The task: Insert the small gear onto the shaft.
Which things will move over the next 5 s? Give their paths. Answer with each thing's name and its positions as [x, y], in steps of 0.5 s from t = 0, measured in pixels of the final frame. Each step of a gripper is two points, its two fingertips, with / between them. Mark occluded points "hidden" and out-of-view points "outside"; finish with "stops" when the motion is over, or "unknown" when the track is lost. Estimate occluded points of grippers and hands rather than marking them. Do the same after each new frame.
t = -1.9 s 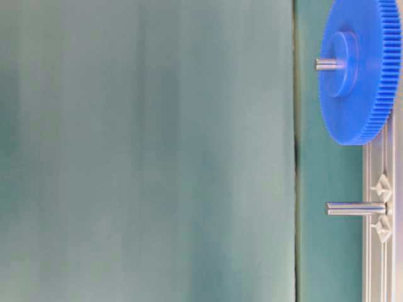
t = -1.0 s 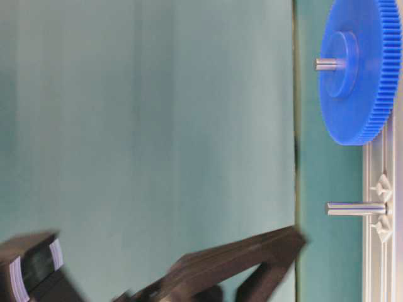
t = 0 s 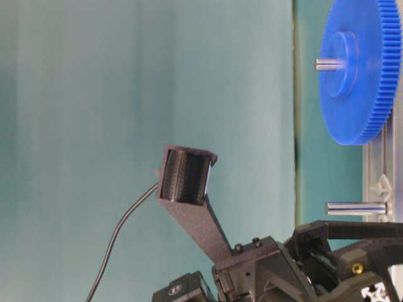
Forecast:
small blue gear: hidden hidden hidden hidden hidden [327, 232] [295, 213] [323, 210] [328, 198] [330, 205] [333, 210]
black robot gripper: outside outside outside outside outside [313, 234]/[302, 223] [289, 212]/[284, 207] [320, 206]/[312, 204] [328, 188]/[319, 188] [330, 197]/[321, 197] [331, 205]/[322, 204]

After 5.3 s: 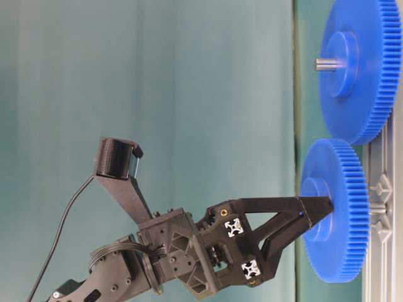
small blue gear: [335, 210] [360, 210] [362, 210] [363, 210] [367, 210] stops
black robot gripper: [332, 205]/[324, 204] [335, 221]/[328, 222] [348, 240]/[339, 247] [361, 259]/[350, 272] [337, 242]/[336, 262] [225, 203]/[255, 222] [139, 185]/[181, 192] outside outside outside outside

